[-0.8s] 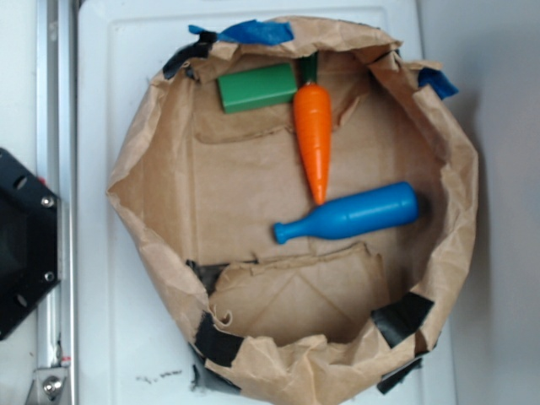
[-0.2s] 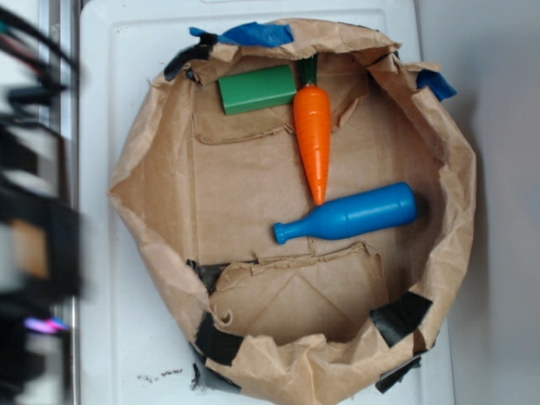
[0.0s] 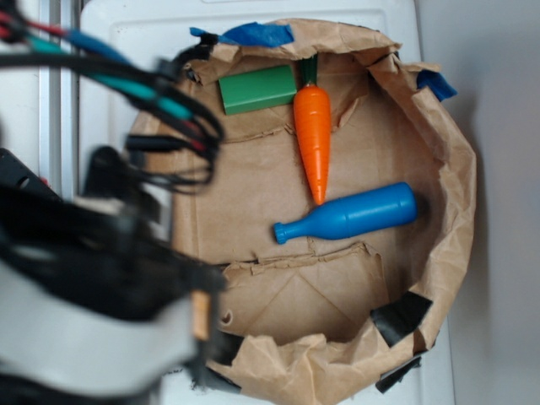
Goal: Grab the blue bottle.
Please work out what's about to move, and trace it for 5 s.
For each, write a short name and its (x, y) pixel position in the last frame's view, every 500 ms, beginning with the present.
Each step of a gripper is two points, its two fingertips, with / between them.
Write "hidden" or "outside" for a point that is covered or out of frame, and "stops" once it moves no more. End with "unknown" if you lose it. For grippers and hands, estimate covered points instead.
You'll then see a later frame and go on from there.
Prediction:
blue plastic bottle: (353, 214) (353, 214) (353, 214) (353, 214) (353, 214) (353, 214) (353, 214) (353, 214) (353, 214) (344, 201) (331, 178)
black robot gripper: outside outside (287, 238)/(316, 101) (298, 219)/(319, 86) (305, 223)/(324, 98) (323, 238)/(341, 121) (343, 253)/(356, 139) (348, 256)/(356, 153) (345, 253)/(351, 169) (336, 237)/(341, 165) (324, 212)/(327, 148)

